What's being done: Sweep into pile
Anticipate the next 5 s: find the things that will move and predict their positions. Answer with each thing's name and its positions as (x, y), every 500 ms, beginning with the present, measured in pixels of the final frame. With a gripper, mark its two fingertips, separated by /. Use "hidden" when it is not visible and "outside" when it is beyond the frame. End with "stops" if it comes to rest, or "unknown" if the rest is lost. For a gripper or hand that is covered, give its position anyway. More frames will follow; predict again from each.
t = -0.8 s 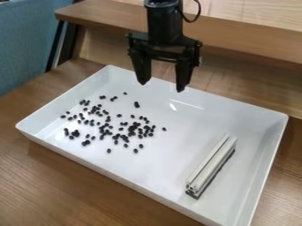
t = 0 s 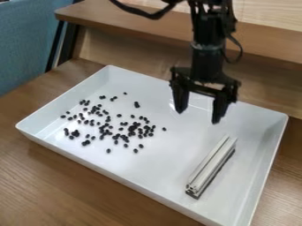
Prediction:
silver aluminum bar: (211, 166) (211, 166) (211, 166) (211, 166) (211, 166) (190, 156) (161, 142) (141, 133) (122, 125) (110, 117) (99, 112)
black beans: (110, 124) (110, 124) (110, 124) (110, 124) (110, 124) (110, 124) (108, 123) (104, 122) (98, 120) (94, 118) (90, 117)
black robot gripper: (180, 113)/(215, 124) (185, 142)/(222, 154) (190, 154)/(226, 169) (195, 163)/(226, 178) (198, 167)/(221, 181) (180, 158)/(197, 169) (153, 144)/(168, 155) (132, 135)/(147, 145) (112, 128)/(127, 137) (103, 119)/(116, 127) (93, 113)/(106, 121)

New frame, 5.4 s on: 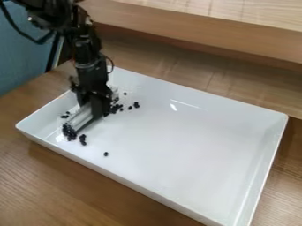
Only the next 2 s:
silver aluminum bar: (92, 110) (93, 112) (100, 115) (114, 121) (128, 126)
black robot gripper: (85, 111)/(98, 119) (82, 114)/(103, 123) (86, 108)/(112, 117) (98, 89)/(124, 96) (110, 70)/(136, 74)

